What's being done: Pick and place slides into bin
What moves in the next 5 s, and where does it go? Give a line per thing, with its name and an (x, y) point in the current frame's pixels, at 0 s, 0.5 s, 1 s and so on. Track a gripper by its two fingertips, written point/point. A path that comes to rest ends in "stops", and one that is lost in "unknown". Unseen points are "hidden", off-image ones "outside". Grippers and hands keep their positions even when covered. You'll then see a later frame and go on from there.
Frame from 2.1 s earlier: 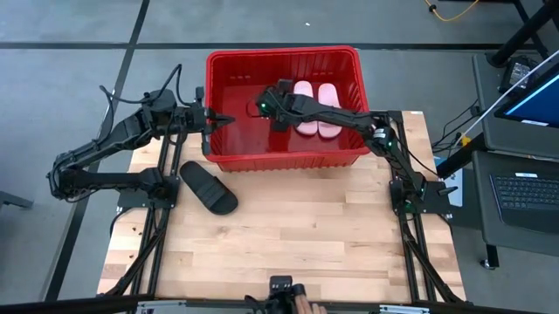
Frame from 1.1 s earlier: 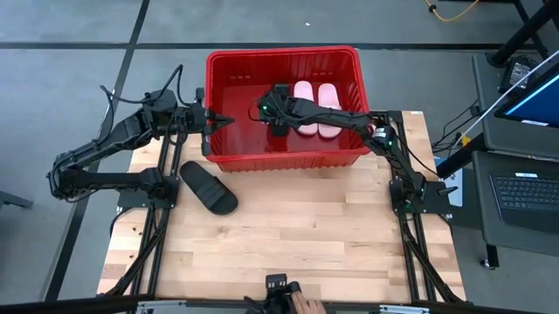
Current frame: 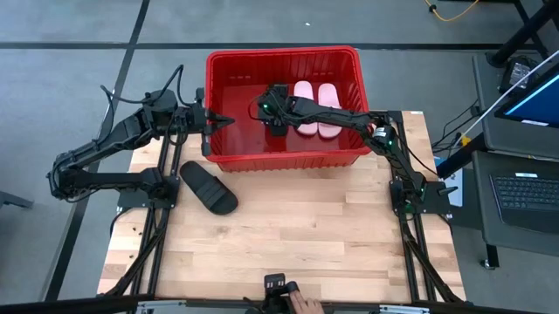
robot's left gripper: (235, 121)/(235, 121) (235, 121)/(235, 121) (235, 121)/(235, 121) (235, 121)/(235, 121) (235, 127)/(235, 127) (233, 126)/(233, 126) (234, 138)/(234, 138) (235, 149)/(235, 149) (243, 162)/(243, 162) (245, 178)/(245, 178) (233, 197)/(233, 197)
robot's right gripper: (273, 109)/(273, 108) (275, 112)/(275, 111) (275, 115)/(275, 111) (277, 120)/(277, 115) (276, 121)/(277, 111) (275, 117)/(277, 106) (284, 109)/(284, 109) (295, 104)/(296, 104) (302, 134)/(302, 134) (313, 156)/(313, 156) (309, 155)/(310, 155)

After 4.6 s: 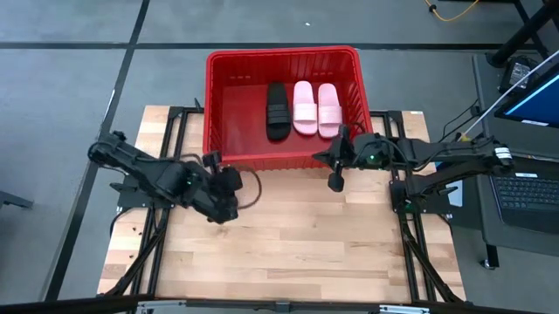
robot's left gripper: (240, 181)/(240, 181) (233, 197)/(234, 197) (234, 199)/(235, 200) (231, 198)/(235, 206) (233, 204)/(238, 212) (214, 205)/(219, 212) (217, 198)/(222, 205) (216, 199)/(221, 205) (216, 197)/(222, 202) (212, 194)/(216, 200) (212, 194)/(216, 199)

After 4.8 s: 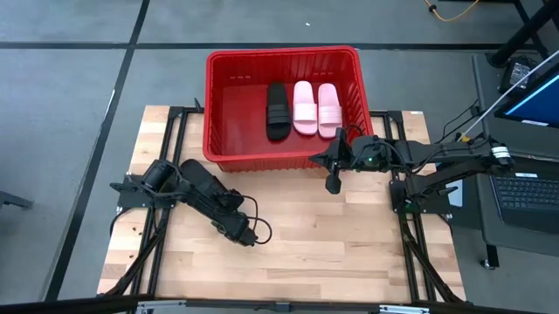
robot's left gripper: (212, 194)/(216, 199) (211, 193)/(216, 198) (211, 196)/(216, 201) (208, 195)/(212, 200) (208, 195)/(212, 200) (208, 196)/(212, 201) (203, 193)/(207, 198) (202, 194)/(206, 199) (204, 193)/(208, 198) (202, 190)/(205, 195) (201, 190)/(204, 195)
robot's right gripper: (309, 159)/(309, 158) (309, 159)/(309, 158) (309, 159)/(309, 158) (309, 159)/(309, 158) (309, 159)/(309, 158) (309, 159)/(309, 158) (309, 159)/(309, 158) (302, 164)/(302, 164) (296, 160)/(296, 160) stops

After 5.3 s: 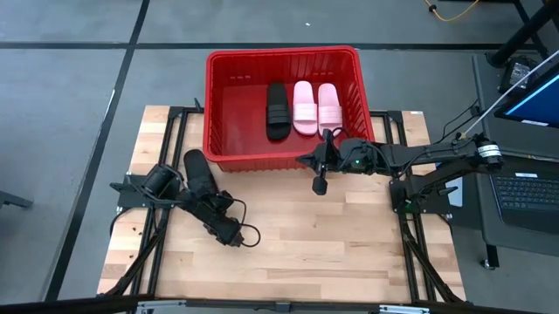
black slide sandal: (203, 180) (201, 179) (201, 183) (208, 206) (238, 223) (267, 205) (282, 169) (274, 126) (258, 106) (250, 107) (248, 109)
robot's left gripper: (200, 190)/(204, 195) (194, 188)/(198, 192) (197, 190)/(197, 190) (205, 216)/(205, 216) (231, 232)/(232, 232) (254, 219)/(254, 219) (265, 178)/(265, 178) (255, 126)/(255, 126) (244, 104)/(245, 104) (242, 107)/(242, 107) (244, 103)/(244, 103)
robot's right gripper: (295, 159)/(295, 159) (295, 159)/(295, 159) (295, 159)/(295, 159) (295, 159)/(295, 159) (298, 156)/(299, 156) (325, 144)/(325, 144) (331, 143)/(331, 143) stops

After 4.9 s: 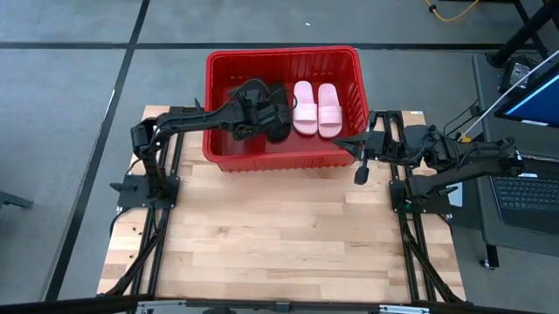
robot's left gripper: (245, 103)/(245, 103) (241, 105)/(241, 105) (241, 103)/(241, 103) (246, 110)/(246, 111) (248, 113)/(249, 116) (247, 111)/(249, 118) (248, 102)/(251, 109) (255, 100)/(258, 106) (255, 121)/(255, 121) (227, 142)/(227, 142) (209, 149)/(209, 149)
robot's right gripper: (332, 141)/(332, 140) (332, 141)/(332, 141) (332, 141)/(332, 140) (332, 141)/(332, 141) (332, 141)/(332, 141) (328, 144)/(328, 144) (327, 145)/(327, 144) (327, 143)/(327, 143) (329, 152)/(329, 152) (330, 163)/(330, 163) (330, 163)/(330, 163)

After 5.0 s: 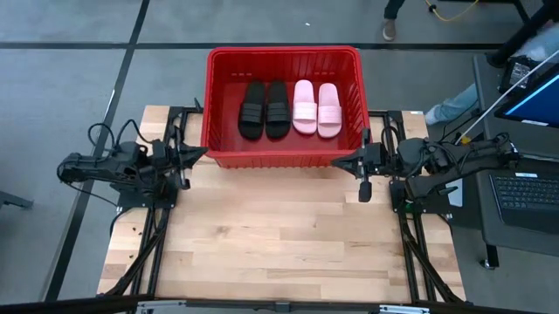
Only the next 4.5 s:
robot's left gripper: (209, 149)/(209, 149) (218, 166)/(218, 166) (223, 182)/(223, 182) (224, 165)/(224, 165) stops
robot's right gripper: (330, 163)/(330, 163) (324, 168)/(324, 167) (321, 174)/(321, 174) (323, 169)/(323, 169) (325, 173)/(325, 173) (346, 179)/(346, 178) (345, 182)/(345, 182) (345, 183)/(345, 181) (349, 174)/(350, 172) (352, 171)/(352, 169)

